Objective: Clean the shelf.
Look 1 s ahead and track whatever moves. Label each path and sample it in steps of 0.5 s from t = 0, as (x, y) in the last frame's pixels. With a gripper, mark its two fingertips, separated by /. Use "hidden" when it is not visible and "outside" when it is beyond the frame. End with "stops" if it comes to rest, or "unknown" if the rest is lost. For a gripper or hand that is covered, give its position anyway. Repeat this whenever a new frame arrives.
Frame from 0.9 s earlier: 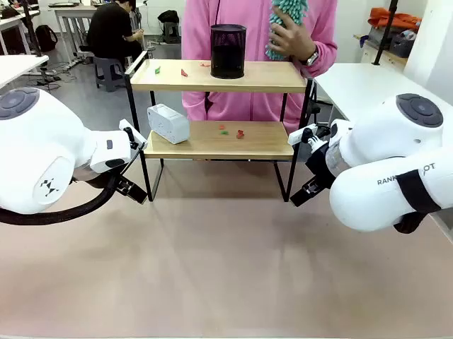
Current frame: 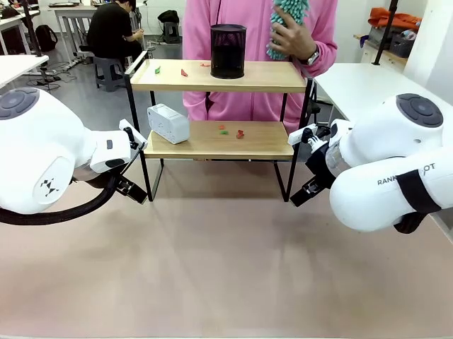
robot's left gripper: (145, 202)/(121, 187) (152, 210)/(131, 194) (95, 158)/(95, 150)
robot's right gripper: (316, 186)/(292, 202) (318, 190)/(295, 206) (392, 173)/(382, 170)

